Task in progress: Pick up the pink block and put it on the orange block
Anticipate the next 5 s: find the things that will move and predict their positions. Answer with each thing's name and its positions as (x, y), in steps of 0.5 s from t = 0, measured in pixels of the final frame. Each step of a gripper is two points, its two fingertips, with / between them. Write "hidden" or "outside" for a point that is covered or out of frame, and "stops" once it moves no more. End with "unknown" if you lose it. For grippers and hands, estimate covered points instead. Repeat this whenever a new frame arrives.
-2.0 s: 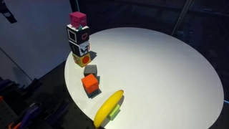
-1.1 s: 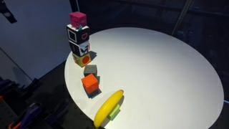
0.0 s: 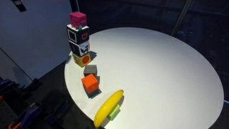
gripper: (23, 12)/(18, 4) (27, 6)/outside (32, 7)/outside (45, 9)/outside (54, 10)/outside (59, 9)/outside (64, 4)/outside outside (80, 3)/outside (83, 7)/(73, 2) (83, 10)/(71, 4)

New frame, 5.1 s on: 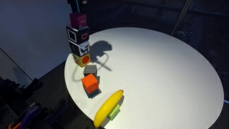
pink block: (78, 20) (78, 20) (78, 20) (78, 20) (78, 20) (78, 17) (81, 16) (84, 16) (88, 20) (92, 27) (94, 33)
gripper: (83, 10)/(71, 4) (84, 13)/(72, 7) (85, 17)/(73, 12) (84, 20)/(74, 15) (82, 20)/(76, 17) (81, 16)/(75, 13) (83, 12)/(76, 8) (88, 13)/(81, 10) (91, 19)/(85, 15) (95, 27)/(90, 22) (98, 35)/(93, 29)

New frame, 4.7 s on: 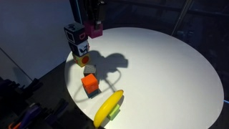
pink block: (93, 29) (94, 35) (94, 40) (93, 46) (91, 51) (91, 55) (91, 56) (91, 57) (90, 59) (89, 63) (88, 67)
gripper: (97, 30)/(91, 25) (98, 37)/(93, 31) (96, 40)/(92, 34) (93, 48)/(89, 41) (91, 55)/(87, 48) (93, 57)/(89, 50) (93, 58)/(89, 51) (93, 58)/(89, 52) (92, 60)/(88, 53) (90, 65)/(86, 58) (90, 68)/(87, 61)

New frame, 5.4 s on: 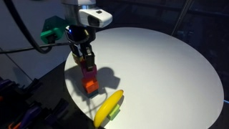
gripper: (90, 71)/(87, 64) (88, 74)/(86, 66) (89, 75)/(86, 63) (88, 73)/(84, 61) (85, 67)/(82, 55) (75, 59)/(67, 49) (62, 51)/(52, 44) (53, 39)/(42, 34) (48, 30)/(37, 25) (43, 19)/(32, 14) (26, 9)/(17, 5)

